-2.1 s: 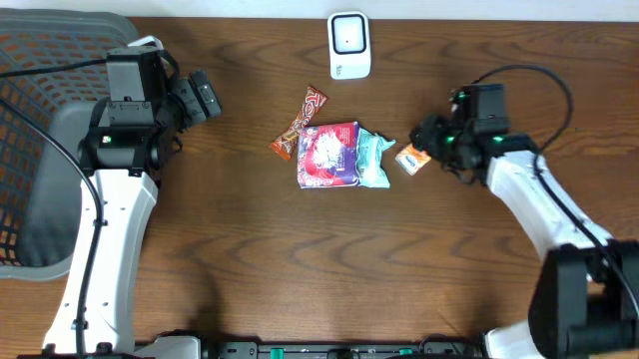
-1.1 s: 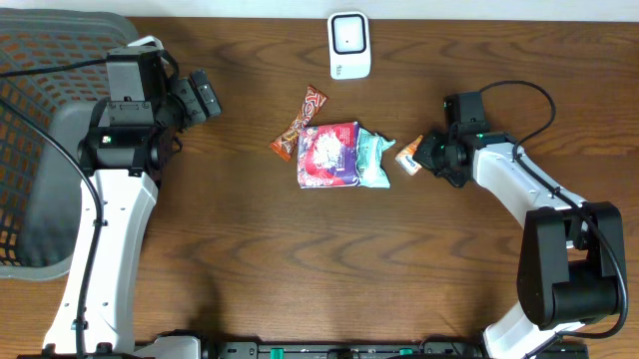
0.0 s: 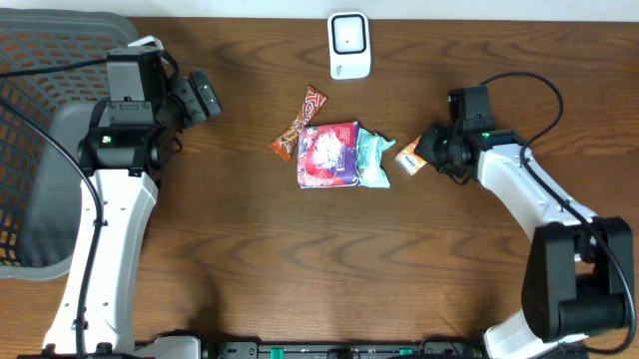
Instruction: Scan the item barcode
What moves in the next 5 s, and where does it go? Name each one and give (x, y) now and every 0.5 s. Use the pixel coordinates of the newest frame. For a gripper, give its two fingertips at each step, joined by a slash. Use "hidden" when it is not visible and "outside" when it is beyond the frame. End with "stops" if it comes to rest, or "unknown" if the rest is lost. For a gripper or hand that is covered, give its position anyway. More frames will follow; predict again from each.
small orange tissue pack: (413, 156) (419, 158) (424, 160) (428, 162) (429, 165) (402, 130) (385, 124) (373, 127) (373, 96) (382, 42) (380, 7)
robot's right gripper: (425, 150)/(425, 150) (422, 161)/(422, 161) (450, 170)/(450, 170) (436, 133)/(464, 152) (419, 157)/(441, 173) (397, 135)/(398, 136) (360, 141)/(360, 140) (354, 124)/(355, 124) (385, 108)/(387, 108) (389, 56)/(391, 56) (376, 32)/(377, 32)

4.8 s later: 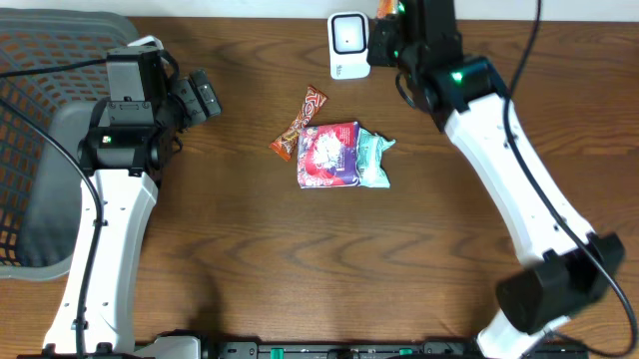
small orange tissue pack: (387, 10) (368, 4) hidden hidden hidden hidden hidden (568, 114) (580, 126) (588, 138) (594, 144)
robot's right gripper: (382, 27)/(384, 27) (364, 22)/(366, 22) (350, 34)/(352, 34) (354, 29)/(356, 29) (371, 27)/(372, 27) (487, 42)/(489, 42) (547, 79)/(548, 79) (584, 117)/(585, 118) (586, 127)/(591, 130) (590, 137)/(619, 157) (628, 133)/(635, 137)

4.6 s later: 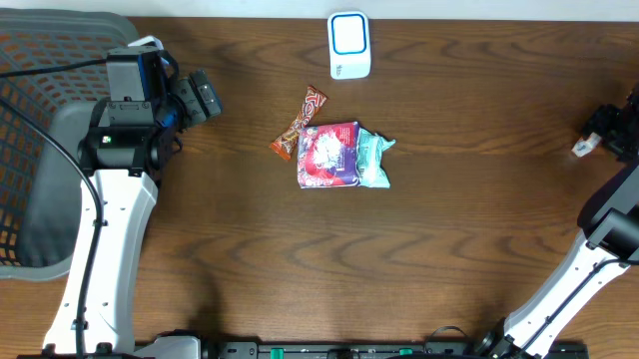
small orange tissue pack: (590, 141) (595, 145) (600, 150) (605, 154) stops
teal wrapped packet: (372, 159) (372, 159) (372, 159) (372, 159) (373, 159) (374, 159) (402, 152) (439, 157) (442, 163) (426, 164) (411, 165)
robot's right gripper: (590, 136)/(620, 156) (628, 133)/(634, 136) (591, 124)/(620, 146) (477, 89)/(495, 111) (391, 114)/(417, 126) (367, 155)/(389, 162) (388, 156)/(389, 156) (450, 144)/(451, 144) (407, 157)/(427, 157) (367, 140)/(401, 136) (365, 143)/(399, 130)

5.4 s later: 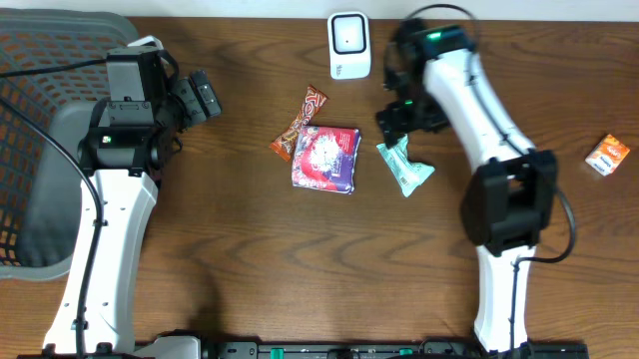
teal wrapped packet: (404, 166) (411, 165) (408, 154) (414, 149) (414, 150) (414, 149) (413, 147) (412, 147) (415, 144) (446, 141) (431, 146)
robot's right gripper: (388, 146)/(431, 132) (396, 165)/(415, 163) (404, 162)/(404, 162) (425, 154)/(425, 154) (417, 142)/(431, 142) (398, 138)/(429, 143) (403, 134)/(431, 145) (409, 139)/(433, 153) (412, 144)/(412, 144) (455, 135)/(455, 135) (433, 142)/(436, 142)

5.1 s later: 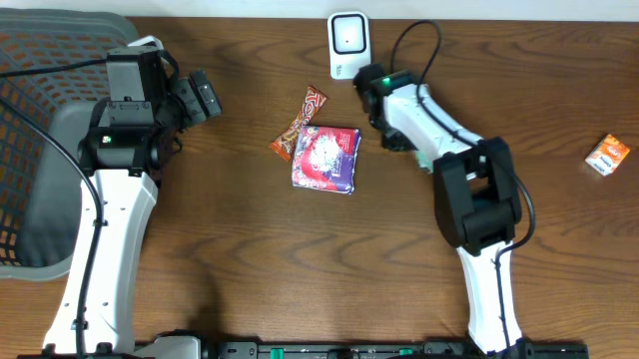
teal wrapped packet: (425, 148) (417, 147) (415, 147) (409, 147) (395, 145) (374, 51) (343, 27) (377, 34) (506, 80) (577, 113) (591, 124)
robot's right gripper: (417, 144)/(425, 144) (374, 106)/(421, 109) (424, 121)/(460, 131) (407, 141)/(425, 150) (400, 144)/(400, 145) (379, 36)/(380, 37) (342, 31)/(343, 31) (392, 38)/(393, 38) (549, 77)/(550, 77) (576, 93)/(612, 118) (499, 81)/(527, 113)

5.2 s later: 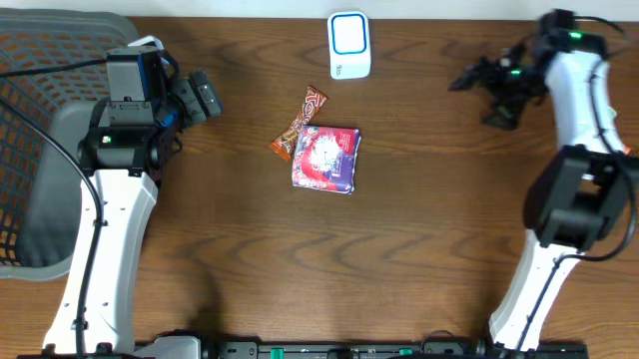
red and purple square pack: (326, 160) (326, 160) (326, 160) (326, 160) (326, 160) (324, 160) (341, 149) (346, 147) (346, 148) (372, 145) (426, 110)
robot's right gripper: (451, 88)/(480, 119) (376, 113)/(418, 124) (334, 118)/(378, 121) (330, 144)/(372, 147) (338, 151)/(365, 152) (339, 164)/(342, 164) (365, 137)/(365, 137) (366, 128)/(397, 127) (352, 150)/(372, 151) (391, 143)/(391, 143) (449, 111)/(449, 111)

